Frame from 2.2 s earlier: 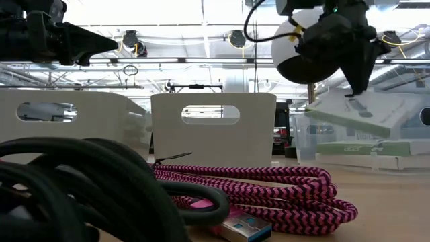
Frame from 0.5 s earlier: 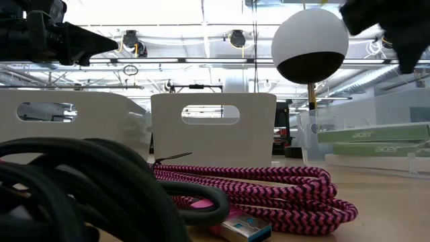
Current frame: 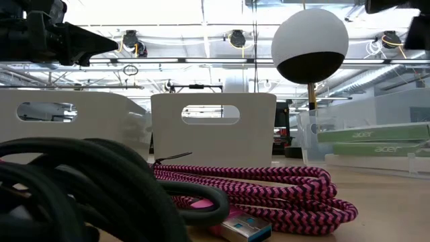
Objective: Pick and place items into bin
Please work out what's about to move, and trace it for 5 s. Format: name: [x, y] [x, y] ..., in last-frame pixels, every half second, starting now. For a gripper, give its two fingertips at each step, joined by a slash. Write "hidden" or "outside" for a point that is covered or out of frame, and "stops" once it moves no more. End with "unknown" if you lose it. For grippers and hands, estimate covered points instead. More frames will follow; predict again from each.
green and white Acer box: [376, 132] [373, 133] [367, 133] [359, 133] [345, 134] [345, 134] [343, 134] [341, 134] stops
green and white Acer box: [386, 149] [383, 149] [379, 149] [373, 148] [361, 148] [361, 148] [360, 148] [358, 148] [355, 148] stops
flat white box: [380, 163] [377, 162] [372, 162] [366, 161] [357, 160] [357, 160] [356, 160] [354, 160] [351, 159] stops
clear plastic bin: [378, 134] [376, 134] [372, 134] [368, 135] [361, 135] [361, 135] [360, 135] [358, 135] stops
robot's right gripper: outside outside outside [421, 119]/[421, 119] outside outside outside outside outside [422, 104]/[422, 104] [417, 107]/[417, 107]

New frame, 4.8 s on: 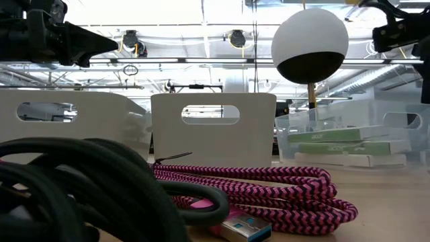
robot's left gripper: [118, 44]/[117, 43] [118, 44]/[117, 43] [118, 44]/[117, 43] [118, 44]/[117, 43] [118, 45]/[117, 44] [119, 51]/[118, 50] [119, 62]/[117, 61] [99, 60]/[94, 56] [106, 25]/[105, 24] outside [186, 27]/[173, 13]
robot's right gripper: [415, 104]/[415, 104] [419, 105]/[419, 105] [359, 18]/[359, 18] outside [353, 15]/[353, 15] [356, 19]/[356, 19] stops

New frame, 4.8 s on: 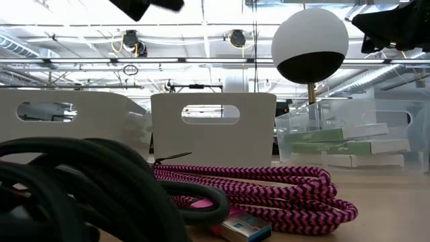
white plastic bin: [214, 134] [214, 134] [214, 134] [217, 134] [224, 134] stops
pink braided USB cable: [227, 196] [227, 196] [227, 196] [227, 196] [226, 194] [224, 184] [218, 99] [219, 30] [222, 46] [218, 99] [218, 111]
short black zip-tied cable: [121, 196] [121, 196] [121, 196] [113, 197] [103, 198] [110, 198] stops
robot's left gripper: [182, 5]/outside [181, 66]/[155, 44] [185, 107]/[147, 108] [173, 146]/[135, 161] [171, 177]/[132, 200] [147, 189]/[138, 193] [155, 119]/[148, 121] outside [202, 51]/[198, 53] [207, 89]/[203, 90] [212, 106]/[208, 108]

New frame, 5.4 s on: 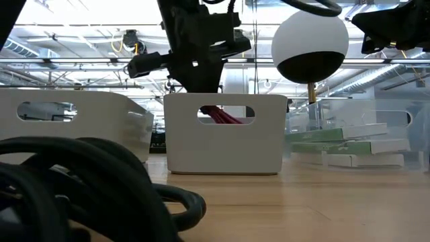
white plastic bin: [225, 134] [225, 134] [225, 134] [225, 134] [225, 134] [225, 134] [225, 134] [225, 134] [228, 134] [238, 134] [251, 134]
pink braided USB cable: [218, 117] [217, 118] [220, 119] hidden hidden hidden hidden hidden hidden [238, 101] [265, 56]
robot's left gripper: [214, 110]/[209, 112] [217, 110]/[212, 112] [222, 108]/[214, 112] [229, 79]/[215, 91] [228, 78]/[216, 83] [219, 109]/[203, 115] [219, 122]/[205, 130] [214, 132]/[198, 140] [213, 134]/[211, 135] [231, 88]/[230, 89] [263, 55]/[264, 55]

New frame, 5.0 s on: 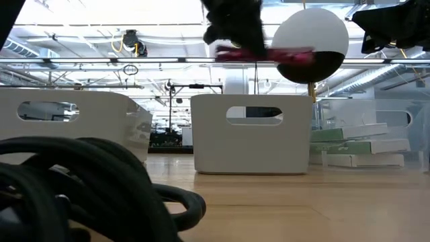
pink braided USB cable: [265, 56] [257, 68] [249, 80] [241, 91] [242, 103] [244, 116] hidden hidden hidden hidden hidden
robot's left gripper: [263, 55]/[264, 55] [270, 66]/[272, 65] [255, 86]/[257, 84] [246, 93]/[248, 92] [242, 104]/[244, 103] [241, 114]/[243, 113] [238, 115]/[248, 112] [234, 70]/[240, 67] outside [39, 127]/outside [23, 146]/outside

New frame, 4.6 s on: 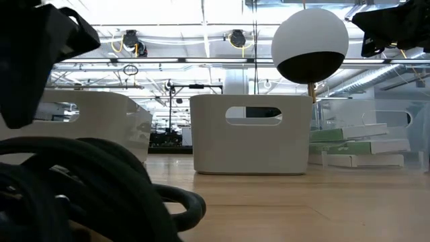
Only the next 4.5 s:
black cable bundle with red strap: [69, 194] [73, 194] [78, 195] [100, 118] [125, 21] [218, 11] [265, 38] [242, 59] [224, 75] [234, 69]
short black zip-tied cable: [110, 198] [110, 198] [110, 198] [113, 195] [117, 191] stops
robot's left gripper: [40, 128]/outside [22, 159]/outside outside outside outside [227, 8]/[229, 5] [259, 63]/[261, 60] [223, 72]/[223, 71] [205, 77]/[203, 79] [219, 74]/[217, 76]

